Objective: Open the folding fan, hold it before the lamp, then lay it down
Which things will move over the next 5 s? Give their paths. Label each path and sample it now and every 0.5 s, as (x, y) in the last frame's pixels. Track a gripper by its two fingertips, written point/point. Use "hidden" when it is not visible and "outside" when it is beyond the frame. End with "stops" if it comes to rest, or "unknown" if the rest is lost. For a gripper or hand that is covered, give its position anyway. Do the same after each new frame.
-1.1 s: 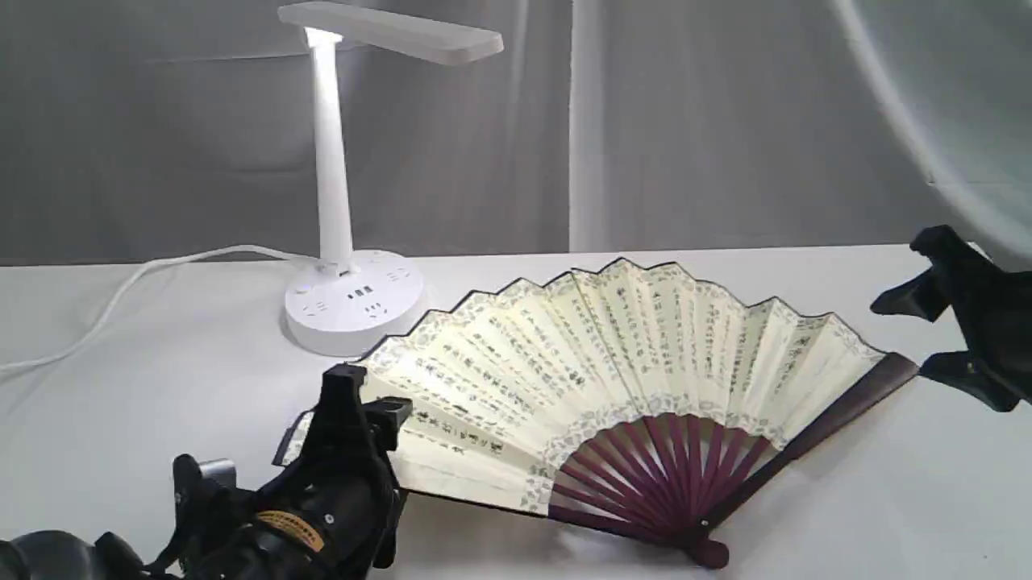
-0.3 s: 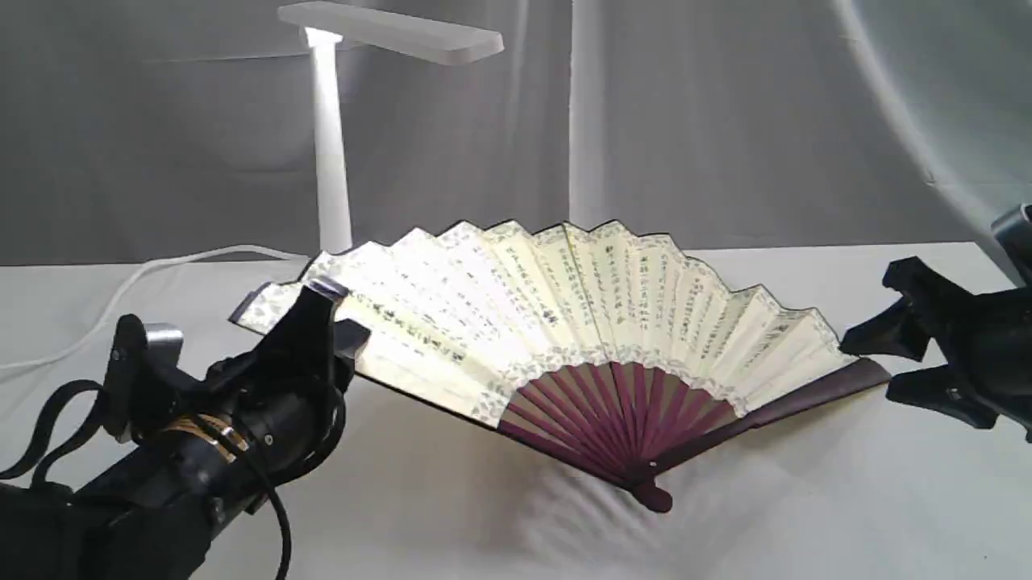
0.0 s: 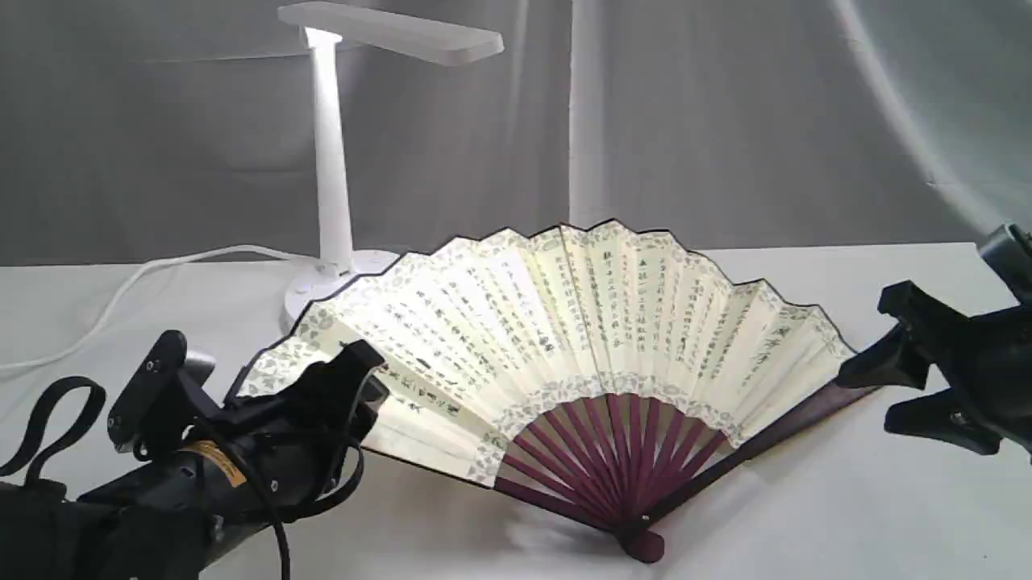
paper folding fan: (564, 379) (572, 409) stops
robot's left gripper: (347, 448)/(388, 393) (278, 396)/(327, 349) (278, 405)/(319, 366) (199, 375)/(223, 357) outside outside outside outside outside outside outside
robot's right gripper: (838, 380)/(884, 423) (814, 372)/(848, 418) (837, 367)/(874, 407) (850, 386)/(876, 411) (872, 398)/(872, 398) (955, 438)/(955, 438) (980, 394)/(980, 394) outside outside outside outside

